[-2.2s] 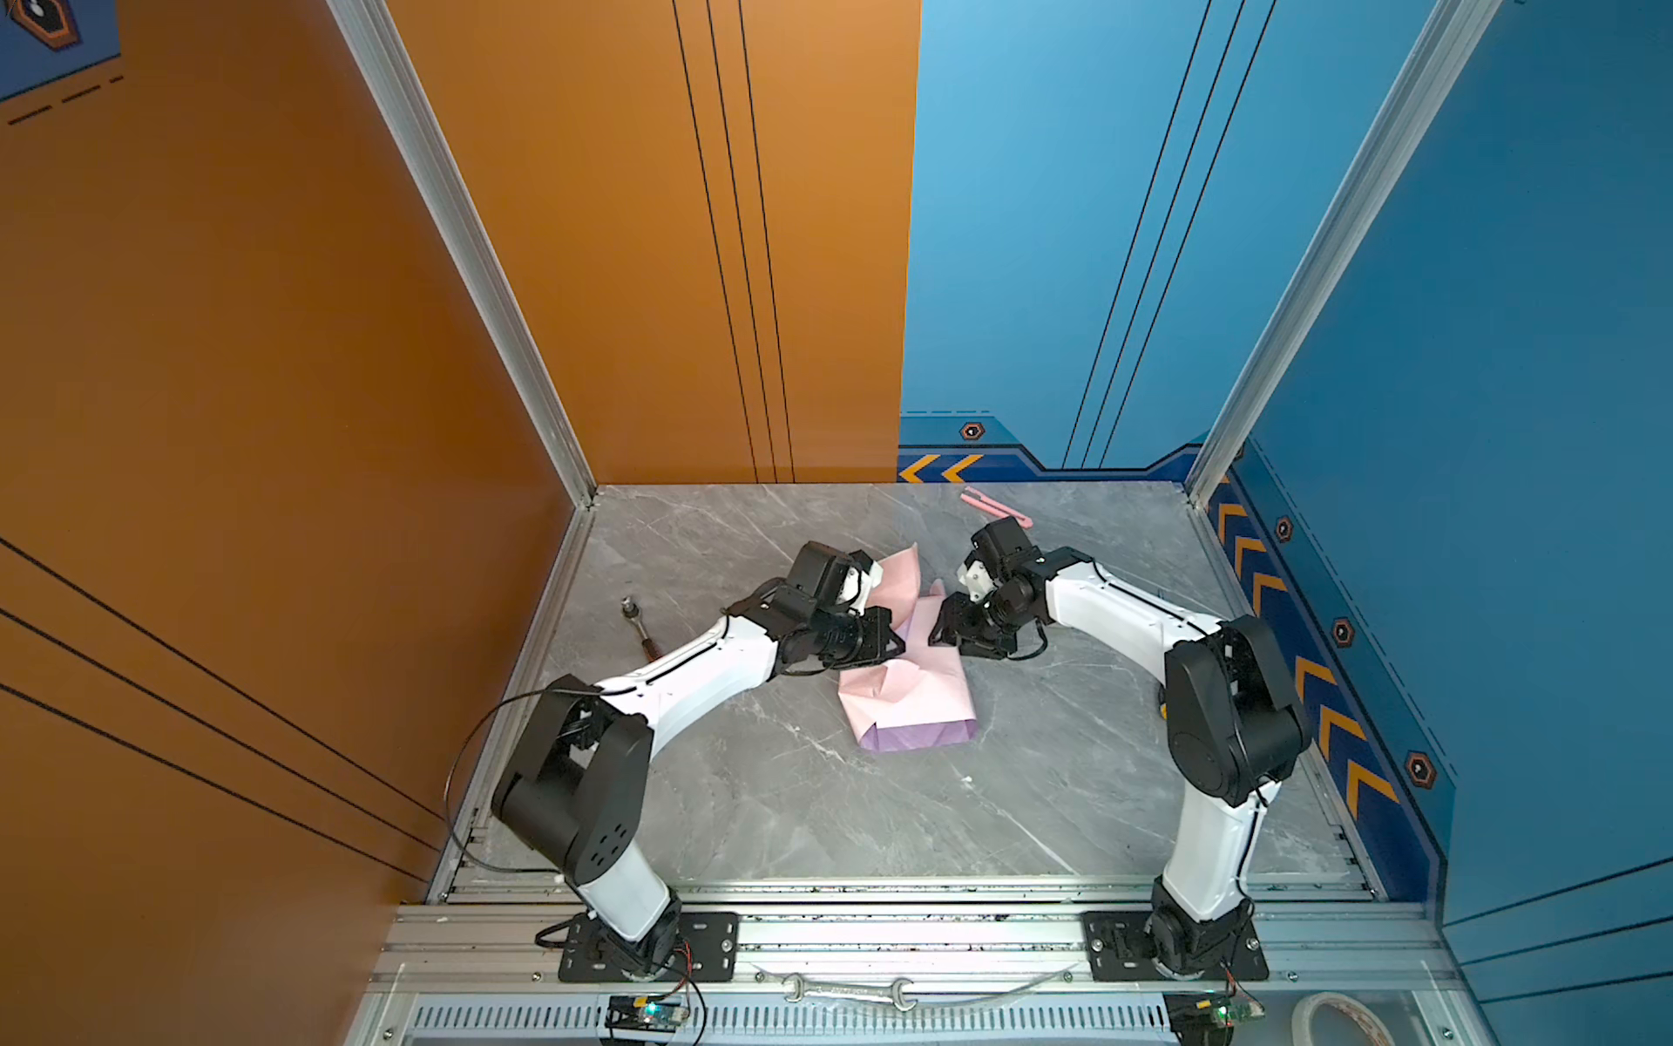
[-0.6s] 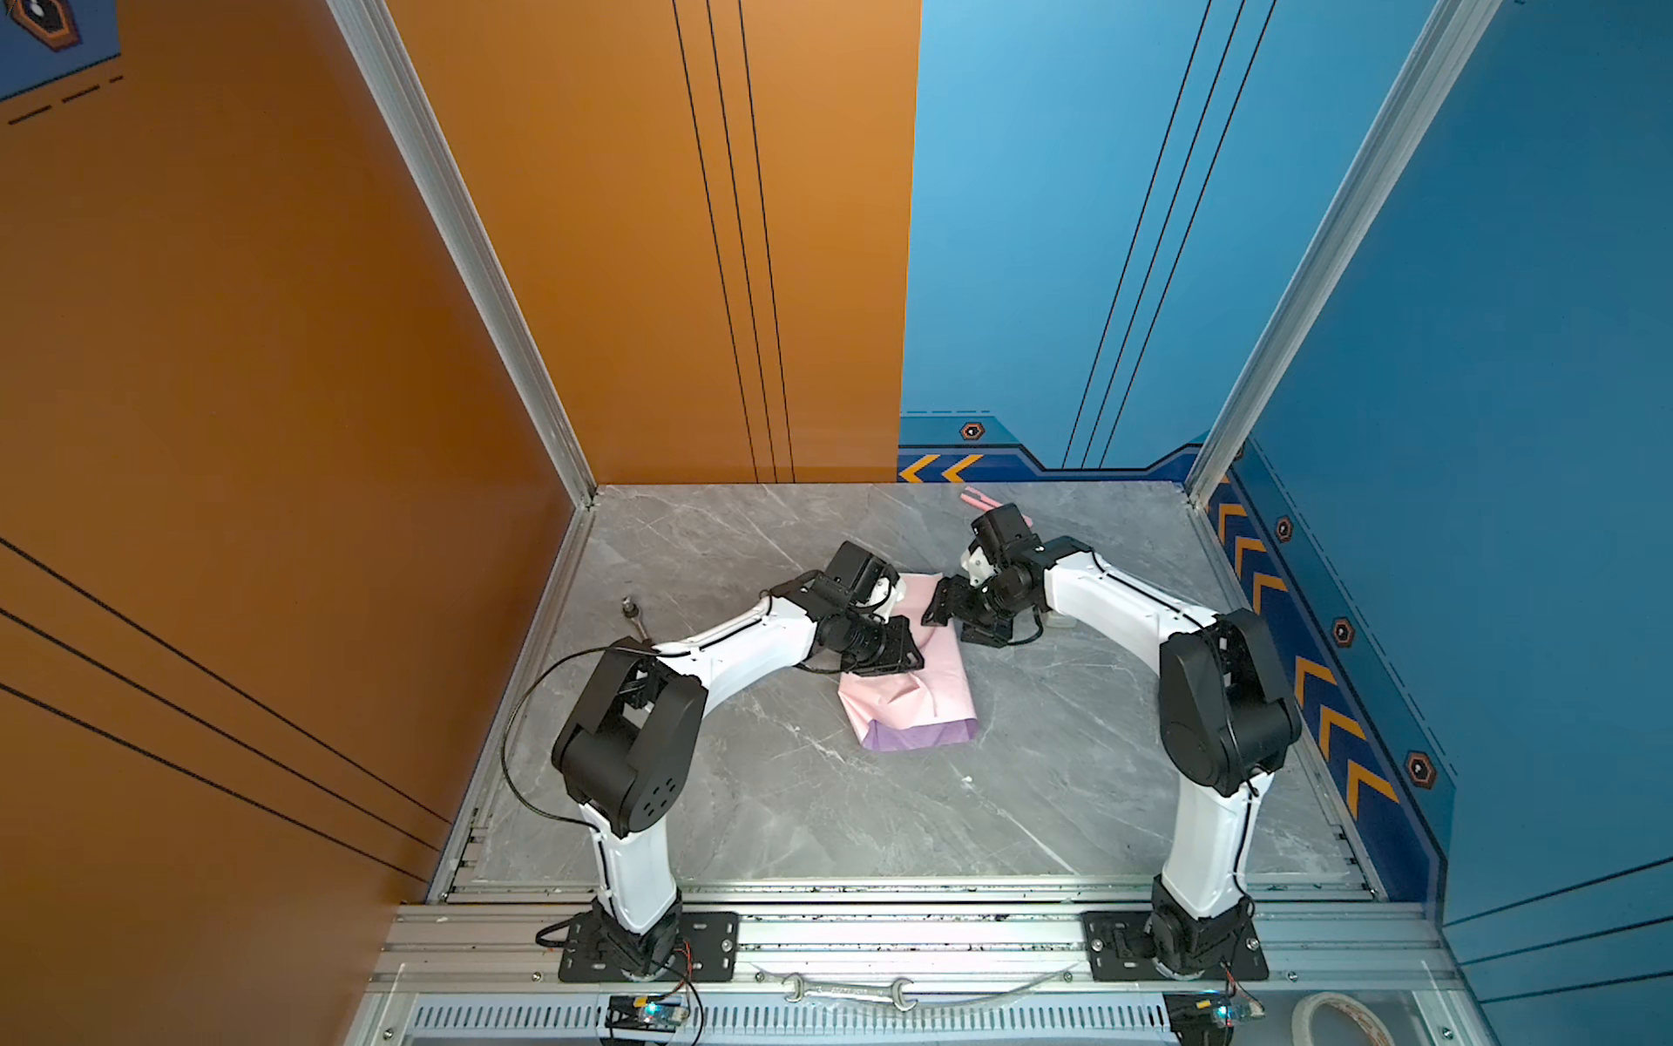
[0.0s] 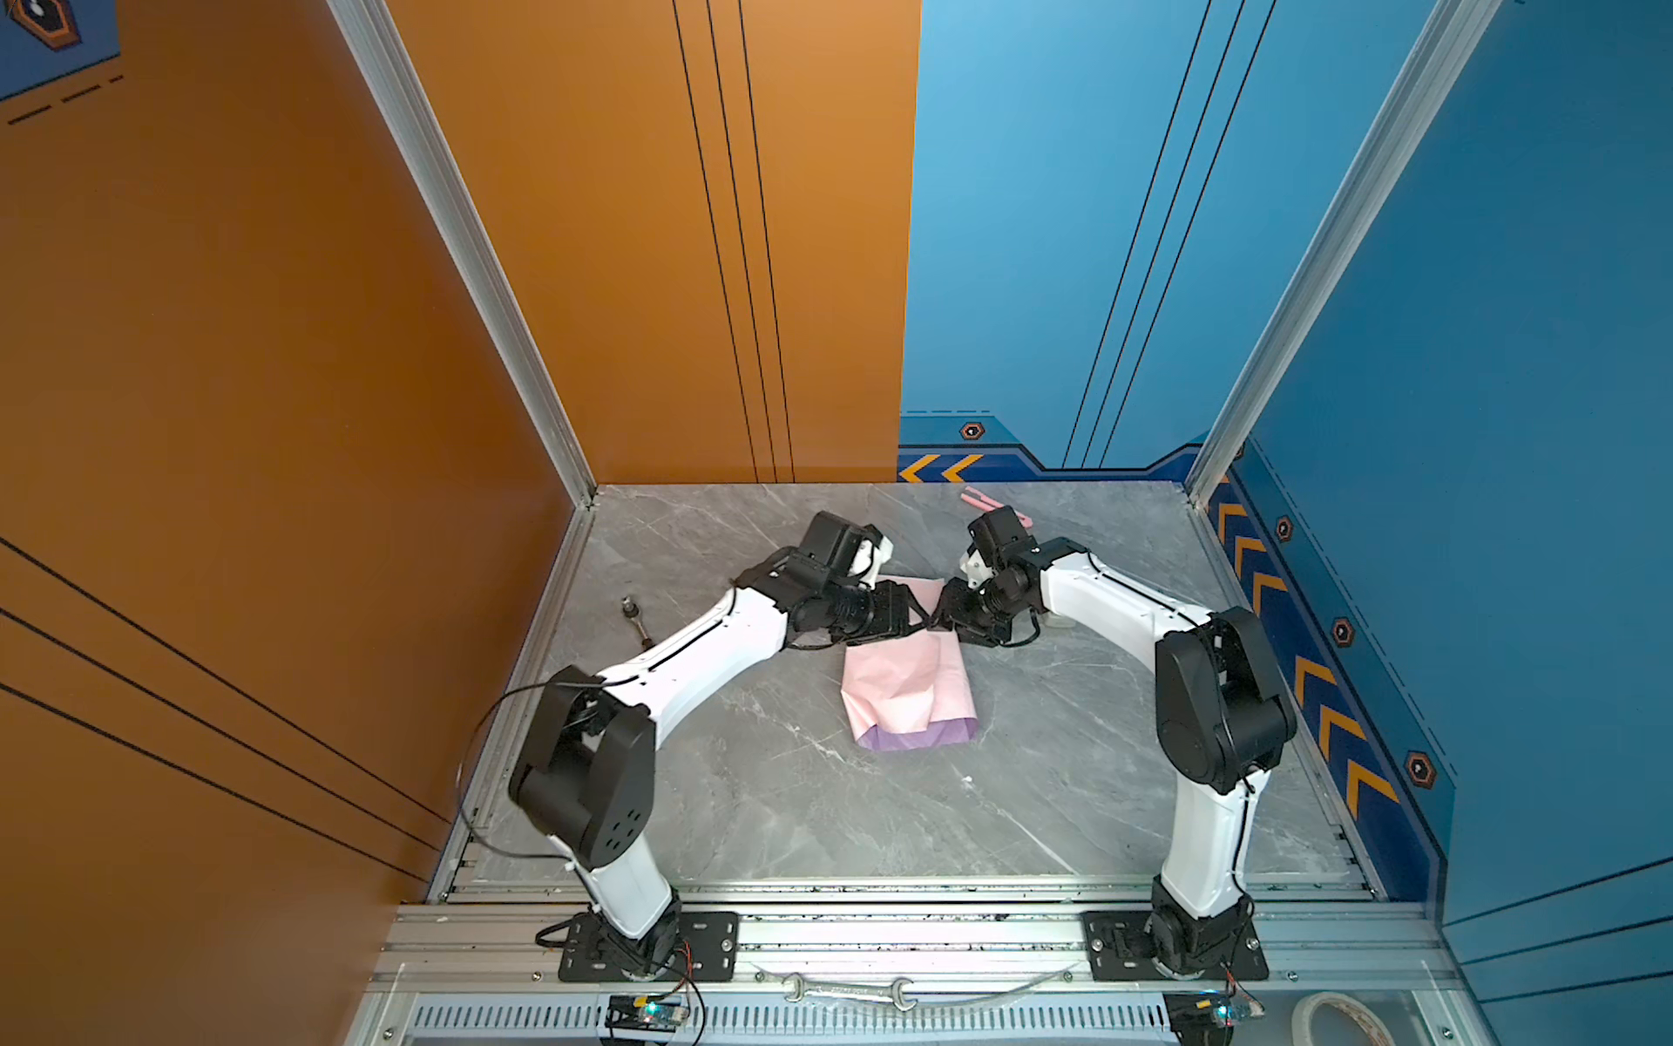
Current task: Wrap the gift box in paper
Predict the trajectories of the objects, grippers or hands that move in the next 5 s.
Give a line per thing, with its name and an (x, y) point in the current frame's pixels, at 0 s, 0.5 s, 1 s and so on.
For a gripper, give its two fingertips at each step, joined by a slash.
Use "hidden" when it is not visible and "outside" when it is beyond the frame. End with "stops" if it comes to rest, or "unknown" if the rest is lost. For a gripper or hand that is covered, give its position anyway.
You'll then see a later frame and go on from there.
robot's left gripper: (897, 629)/(929, 623) (831, 674)/(863, 659) (863, 653)/(891, 644) stops
robot's right gripper: (930, 627)/(956, 637) (930, 626)/(957, 637) (926, 627)/(960, 641) (926, 625)/(958, 641) (933, 634)/(956, 643) (932, 637)/(960, 650) (942, 644)/(980, 664) (930, 665)/(962, 679) (938, 650)/(977, 670) (932, 639)/(962, 652) (935, 640)/(957, 649)

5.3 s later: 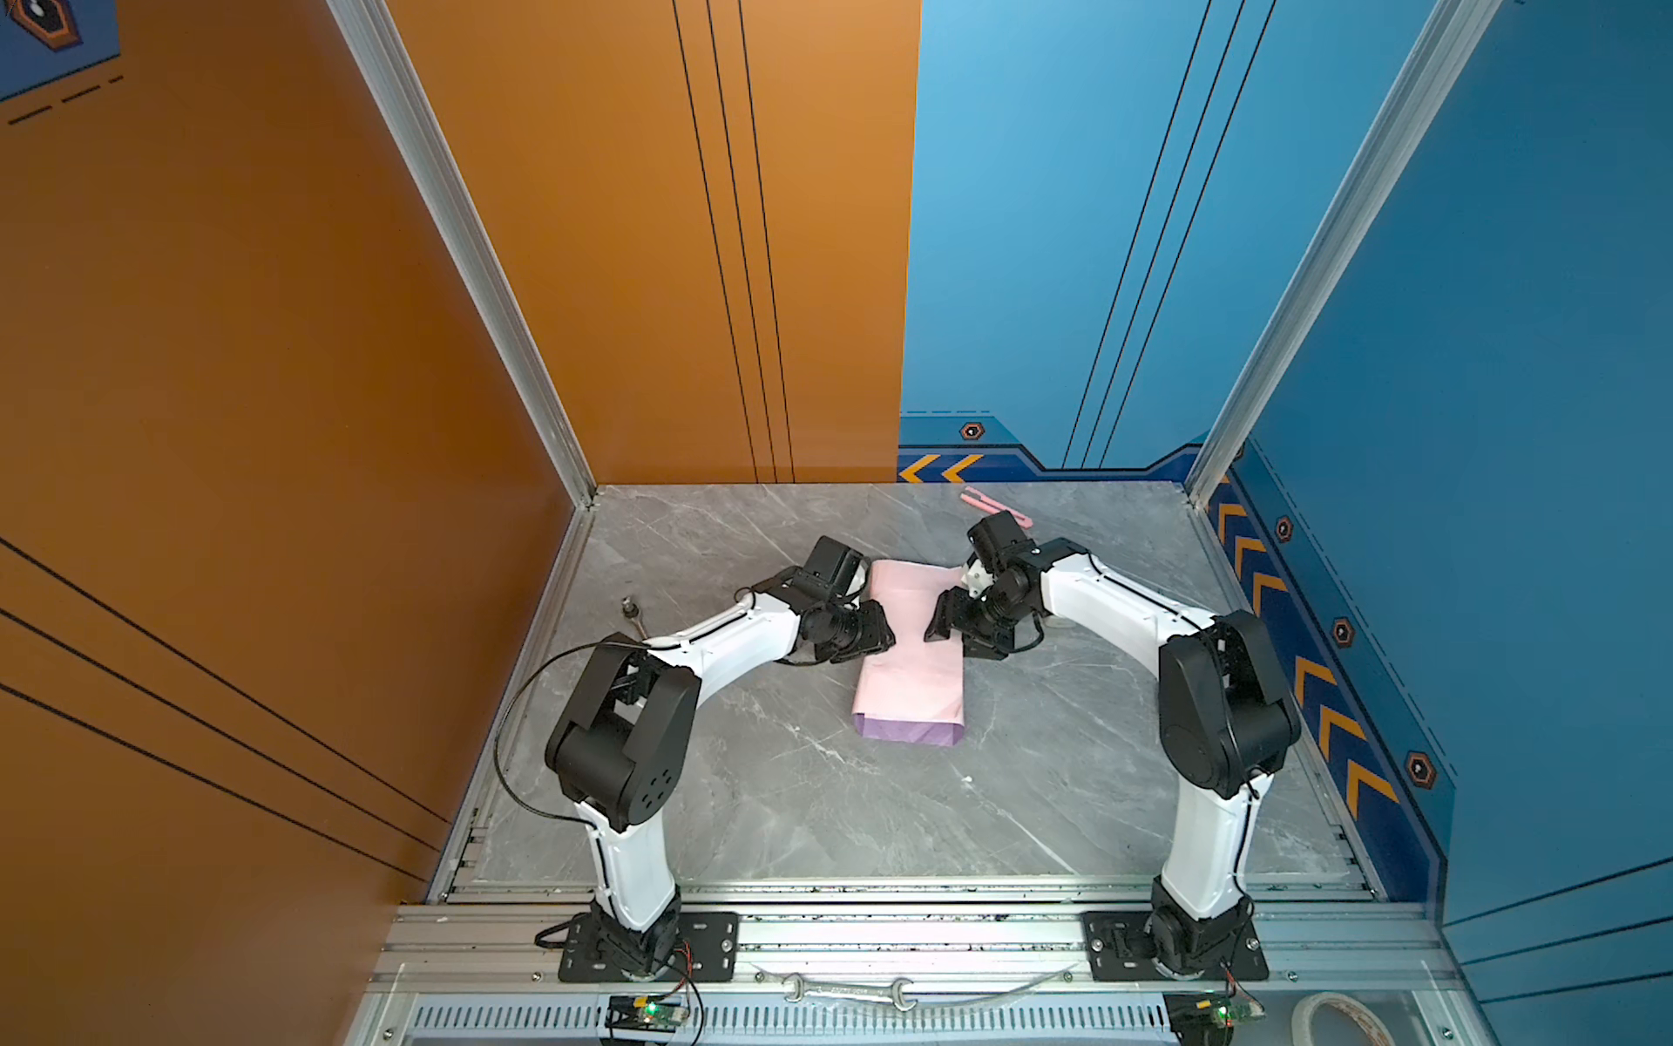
robot's left gripper: (870, 647)/(895, 641) (870, 649)/(895, 642) (869, 649)/(897, 641) (878, 603)/(907, 598) (927, 630)/(940, 629) stops
robot's right gripper: (927, 637)/(962, 651) (935, 637)/(963, 648) (942, 641)/(958, 647) (945, 641)/(958, 646) (946, 640)/(959, 645) (945, 633)/(969, 643) (1057, 574)/(1080, 588) (1071, 582)/(1086, 593) (1064, 585)/(1077, 595) stops

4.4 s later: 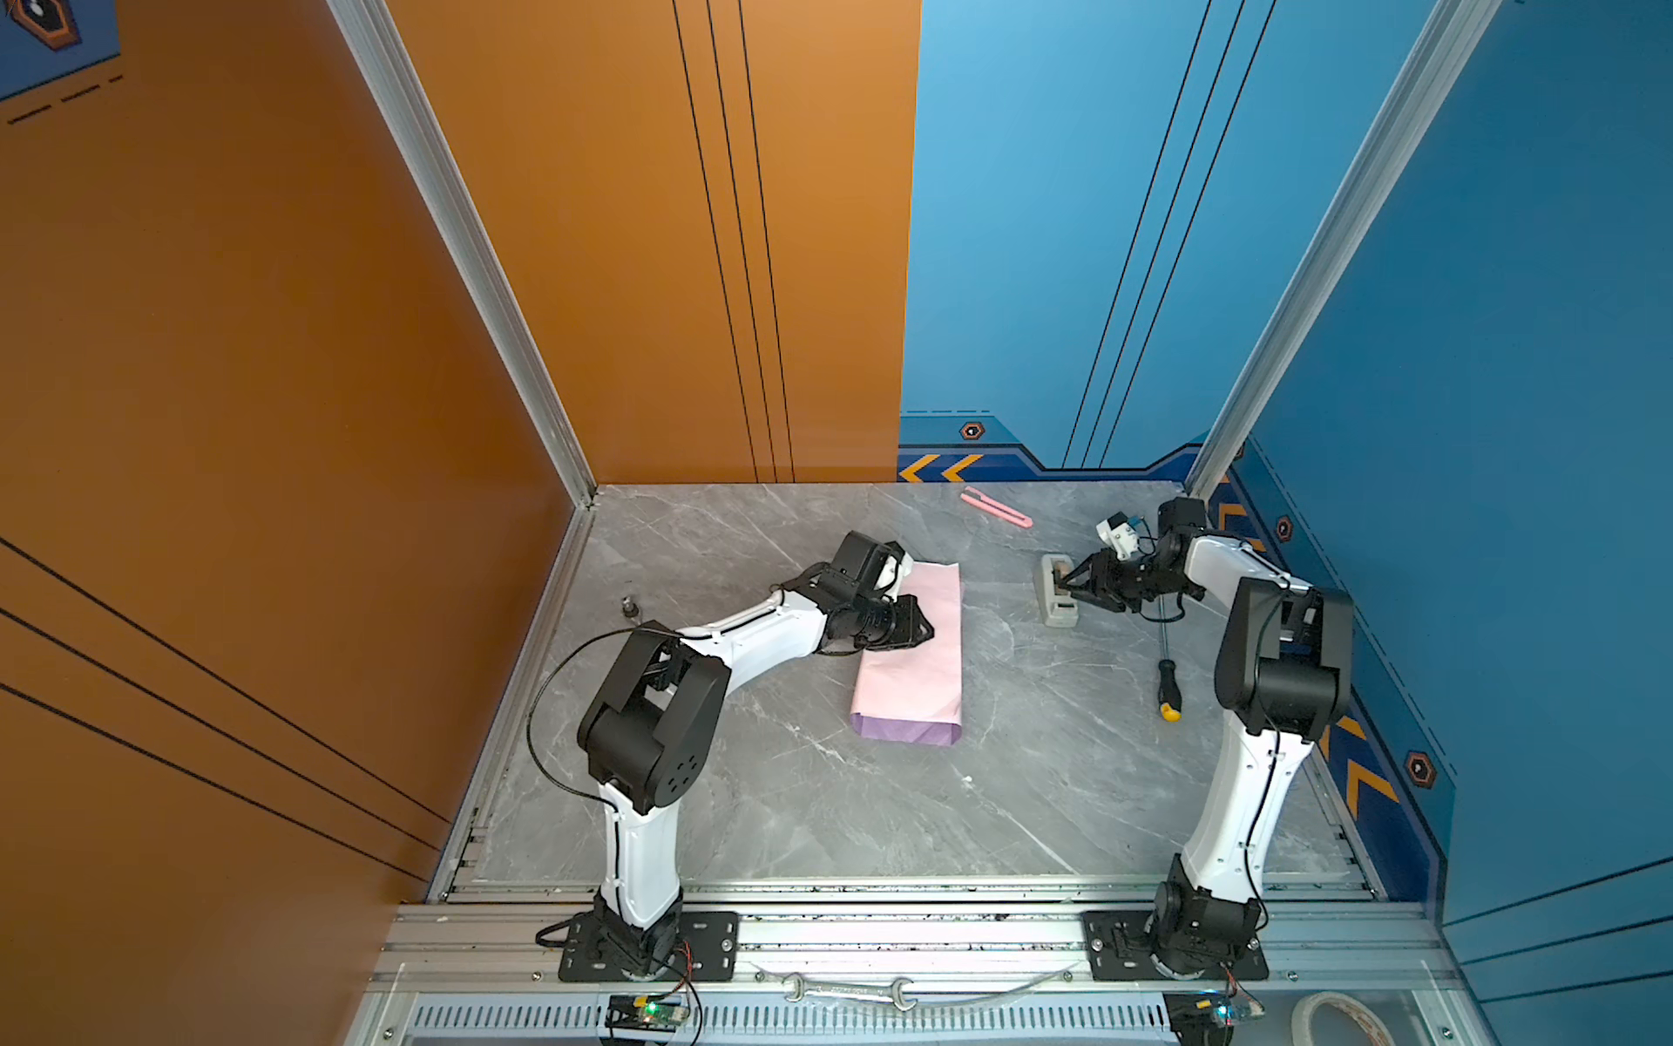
robot's right gripper: (1061, 584)/(1073, 592) (1055, 587)/(1066, 596) (1054, 586)/(1063, 595) (1056, 587)/(1062, 595) (1059, 590)/(1062, 594) (1058, 592)/(1059, 593) (1062, 585)/(1062, 585) (1072, 602)/(1072, 603) (1068, 645)/(1068, 646) stops

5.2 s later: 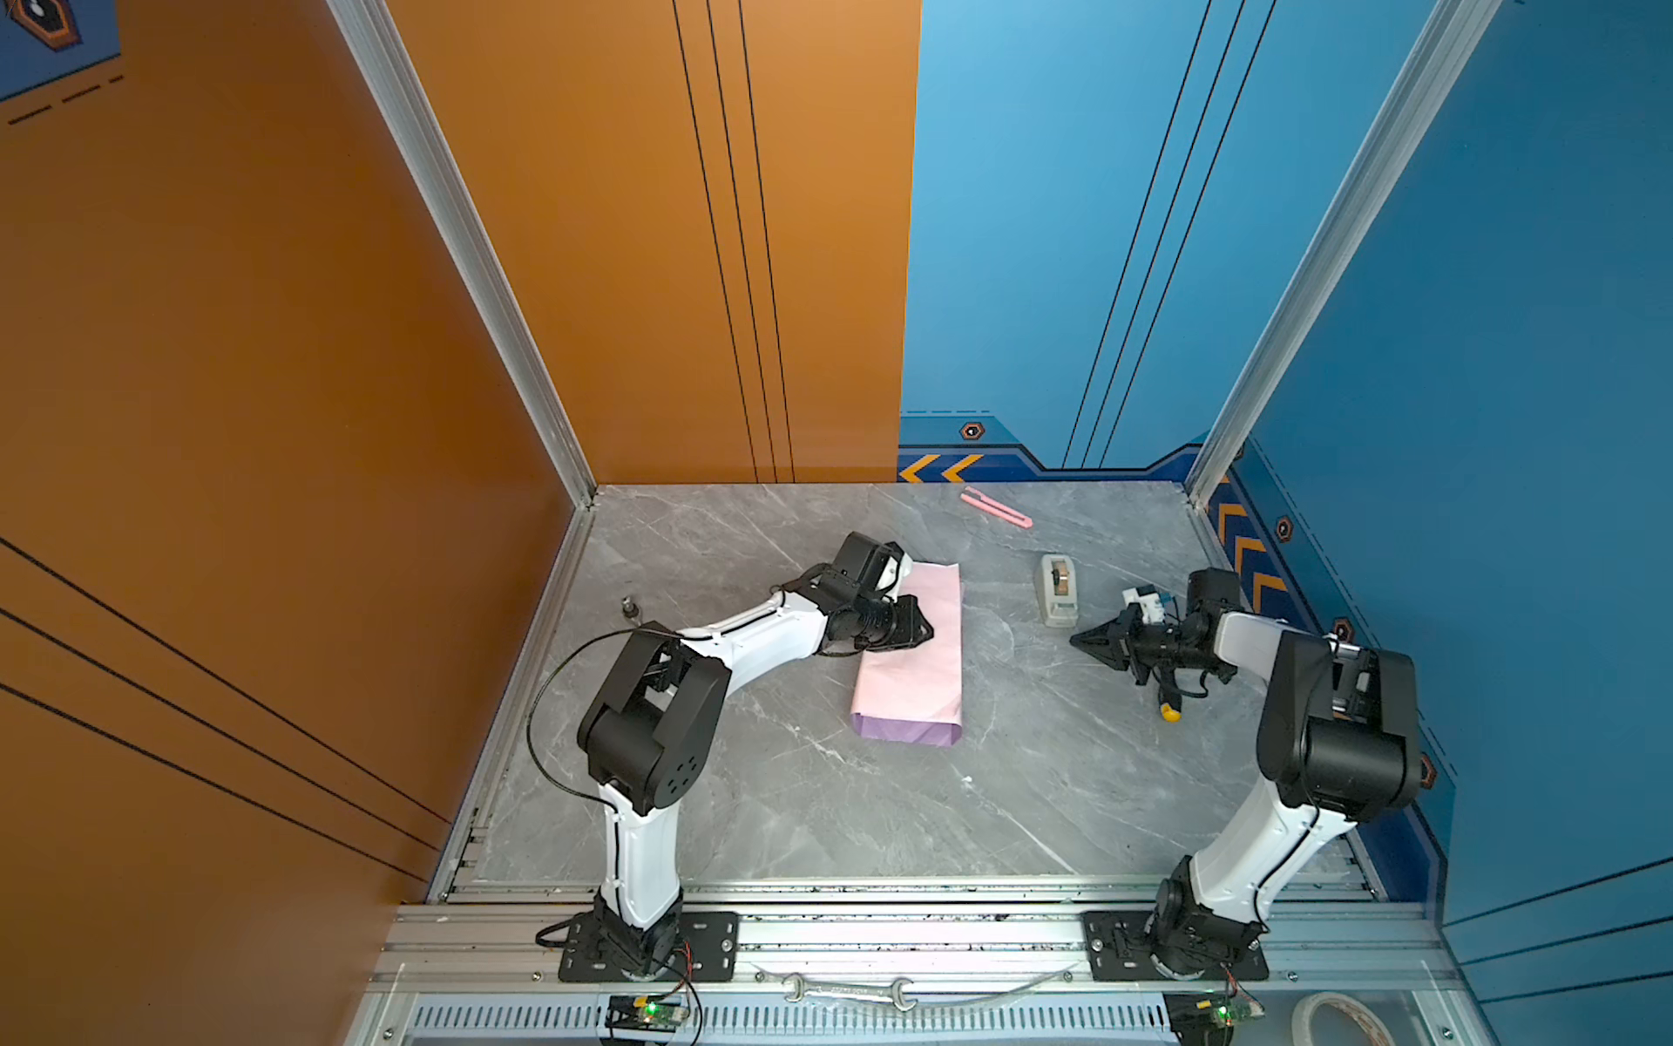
robot's right gripper: (1072, 641)/(1072, 642) (1072, 651)/(1072, 652) (1070, 661)/(1071, 662) (1071, 671)/(1071, 672) (1082, 669)/(1082, 670) (1067, 674)/(1068, 675) (1070, 677)/(1070, 678) (1063, 677)/(1063, 677) (1058, 677)/(1059, 678) (1085, 676)/(1086, 677) (1060, 681)/(1060, 682)

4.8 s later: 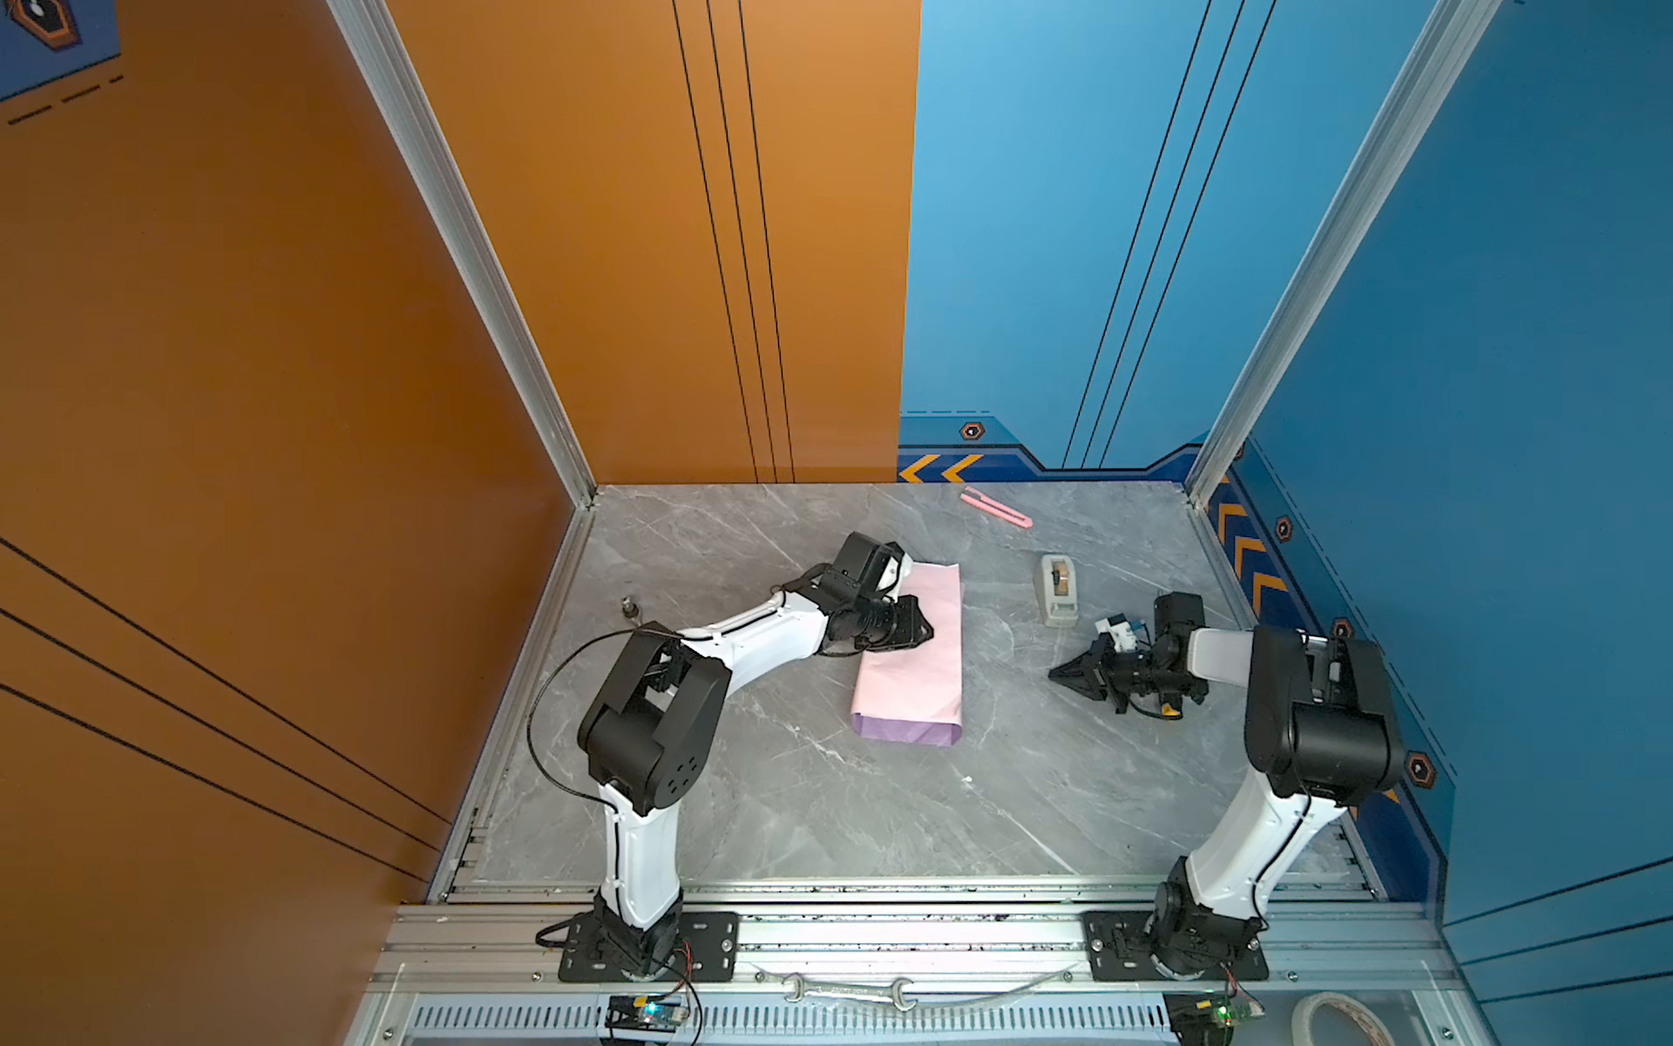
robot's right gripper: (1051, 678)/(1051, 679) (1077, 683)/(1078, 684) (1070, 714)/(1070, 715) (1067, 706)/(1070, 716) (1073, 714)/(1086, 740) (1081, 705)/(1095, 727) (1082, 614)/(1096, 625) (1065, 617)/(1081, 626) (1056, 619)/(1071, 627) stops

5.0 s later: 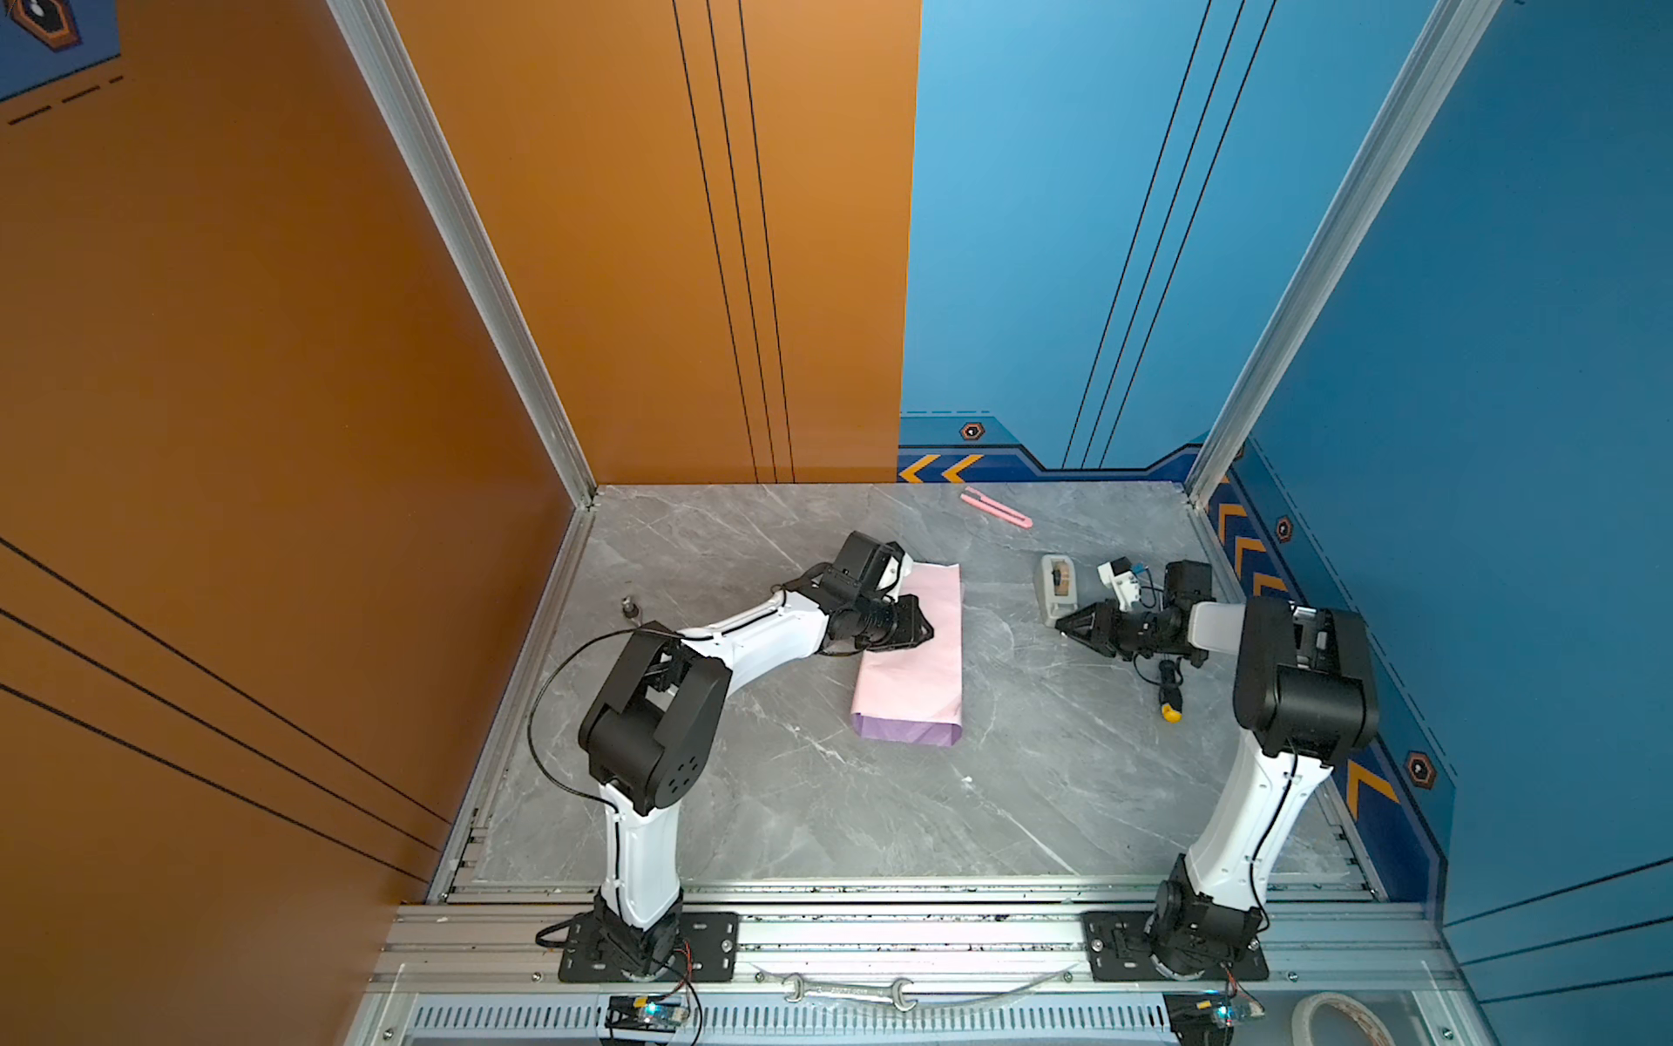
robot's right gripper: (1057, 624)/(1063, 628) (1062, 624)/(1062, 625) (1066, 630)/(1066, 630) (1075, 578)/(1076, 578) (1017, 601)/(1018, 601) (961, 607)/(962, 607) (945, 598)/(945, 599) (934, 601)/(935, 602) (952, 602)/(952, 603) (966, 624)/(966, 624) (951, 635)/(951, 636)

